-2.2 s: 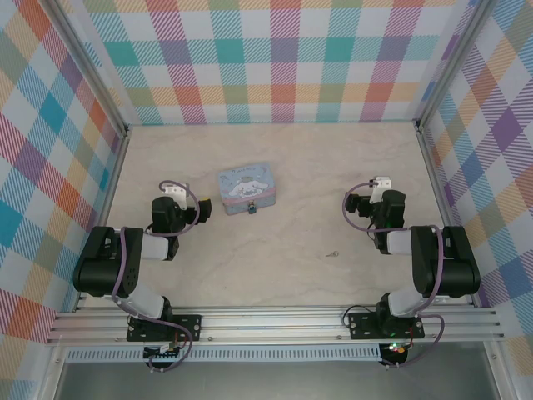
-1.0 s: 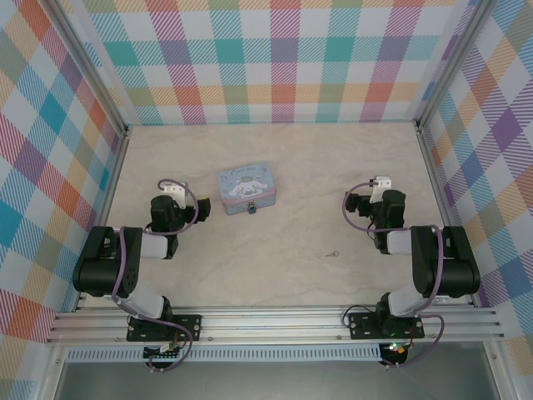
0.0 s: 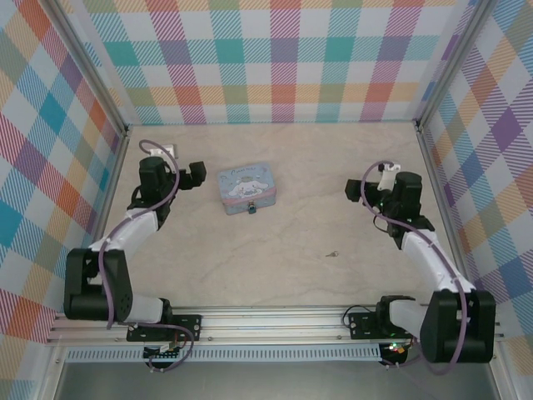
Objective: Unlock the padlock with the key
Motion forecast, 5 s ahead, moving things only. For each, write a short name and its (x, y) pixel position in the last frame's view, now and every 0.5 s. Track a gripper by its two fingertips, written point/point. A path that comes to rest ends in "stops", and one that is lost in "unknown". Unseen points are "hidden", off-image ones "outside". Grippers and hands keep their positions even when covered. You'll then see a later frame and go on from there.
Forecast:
small silver key: (332, 254) hidden hidden hidden hidden (306, 217) (292, 205) hidden hidden (279, 196) hidden
robot's left gripper: (172, 167)/(199, 164) (180, 190)/(207, 187) (177, 208)/(204, 203) (177, 208)/(204, 204) (179, 209)/(205, 205) (201, 191)/(225, 189) (258, 187)/(274, 190) (275, 195)/(285, 197) (280, 197)/(281, 197) (278, 188)/(278, 188) (282, 186)/(282, 186)
robot's right gripper: (350, 181)/(374, 183) (331, 227)/(352, 232) (326, 249)/(341, 252) (331, 254)/(339, 255) (329, 253)/(330, 253) (312, 228)/(313, 228) (294, 207)/(295, 207) (284, 206)/(284, 206) (281, 206)/(281, 206) (291, 203)/(297, 200) (281, 200)/(284, 195)

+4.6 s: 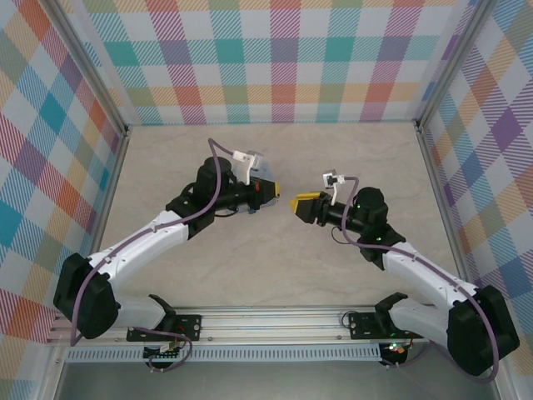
light blue tin box: (247, 188) (247, 188) (247, 188) (247, 188) (247, 188) (247, 188) (249, 189) (256, 195) (268, 205) stops
small blue padlock: (252, 209) (252, 209) (252, 209) (252, 209) (252, 209) (252, 209) (253, 210) (255, 214) (255, 223) stops
small silver key: (279, 196) hidden hidden hidden (294, 199) (314, 209) (323, 212) (326, 214) (326, 215) hidden hidden
robot's left gripper: (279, 187)/(279, 187) (282, 185)/(282, 186) (281, 183)/(282, 183) (277, 181)/(283, 183) (232, 170)/(261, 175) (254, 176)/(279, 181) (266, 185)/(289, 191) (275, 198)/(295, 204) (276, 210)/(296, 217) (247, 206)/(269, 214) (234, 224)/(252, 231)
robot's right gripper: (290, 202)/(297, 198) (280, 200)/(283, 196) (278, 196)/(278, 195) (280, 194)/(280, 194) (295, 205)/(295, 205) (315, 214)/(315, 214) (325, 219)/(325, 219) (329, 221)/(330, 221) (329, 222)/(329, 222) (311, 219)/(311, 219) (291, 210)/(291, 210)

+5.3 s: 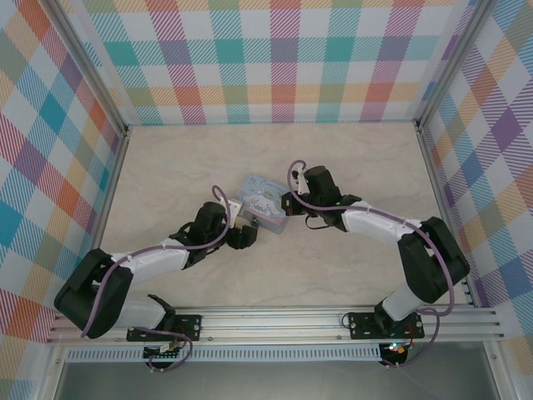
light blue tin box: (265, 203) (266, 203) (267, 203) (268, 202) (270, 201) (270, 201) (272, 200) (275, 196) (273, 198) (282, 196) (282, 196)
small blue padlock: (254, 223) (254, 223) (255, 223) hidden hidden hidden hidden hidden hidden (283, 219) (283, 217)
robot's left gripper: (238, 222)/(254, 230) (244, 224)/(259, 230) (249, 221)/(261, 227) (253, 220)/(263, 224) (260, 223)/(269, 227) (261, 223)/(267, 225) (264, 222)/(268, 223) (267, 220)/(272, 220) (271, 219)/(275, 219) (271, 215)/(277, 215) (262, 213)/(276, 213)
robot's right gripper: (281, 202)/(282, 202) (277, 202)/(278, 202) (277, 201)/(277, 201) (277, 201)/(277, 201) (277, 201)/(277, 201) (277, 201)/(277, 201) (282, 204)/(282, 204) (291, 224)/(291, 224) (291, 228)/(292, 228) (291, 231)/(291, 231) (297, 200)/(298, 200)

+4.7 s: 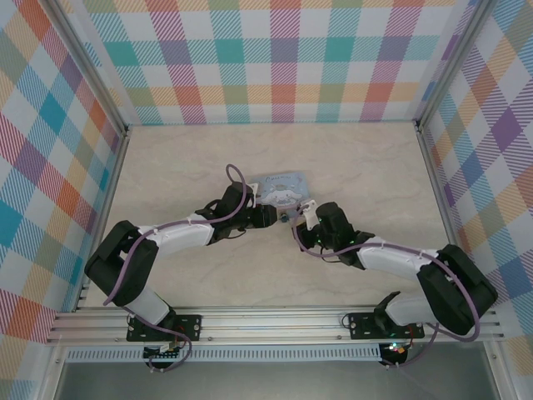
light blue tin box: (283, 196) (282, 195) (280, 195) (279, 196) (271, 200) (266, 205) (266, 204) (268, 203) (270, 203) (272, 203) (275, 202)
small blue padlock: (284, 217) (283, 217) (281, 217) (280, 217) hidden (262, 226) (262, 226) (261, 224) hidden hidden hidden
robot's left gripper: (266, 215)/(276, 214) (257, 210)/(273, 210) (247, 211)/(267, 212) (245, 216)/(265, 217) (247, 218)/(266, 220) (248, 229)/(267, 232) (251, 228)/(268, 234) (253, 225)/(268, 231) (257, 221)/(269, 225) (263, 223)/(270, 225) (265, 224)/(272, 226)
robot's right gripper: (294, 228)/(294, 227) (295, 186)/(295, 186) (291, 192)/(291, 192) (288, 195)/(288, 195) (277, 202)/(277, 202) (271, 207)/(272, 207) (271, 207)/(272, 207) (271, 207)/(271, 207) (271, 207)/(271, 207) (273, 209)/(273, 209) (288, 216)/(288, 216)

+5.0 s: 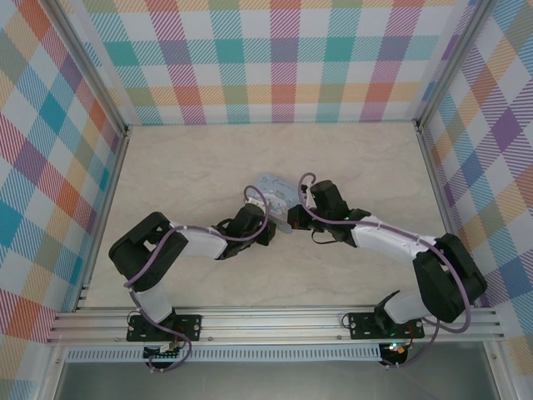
small silver key: hidden hidden hidden (291, 238) (291, 236) (290, 233) (290, 231) (290, 228) (289, 224) (288, 222) hidden
robot's left gripper: (265, 224)/(272, 226) (272, 222)/(278, 223) (272, 223)/(278, 224) (275, 220)/(282, 220) (278, 222)/(284, 221) (279, 222)/(285, 220) (279, 221)/(286, 219) stops
robot's right gripper: (288, 216)/(288, 216) (302, 233)/(302, 233) (300, 234)/(300, 234) (294, 244)/(294, 244) (291, 237)/(291, 237) (291, 234)/(292, 234) (292, 232)/(292, 232) (292, 230)/(292, 230) (290, 227)/(291, 227) stops

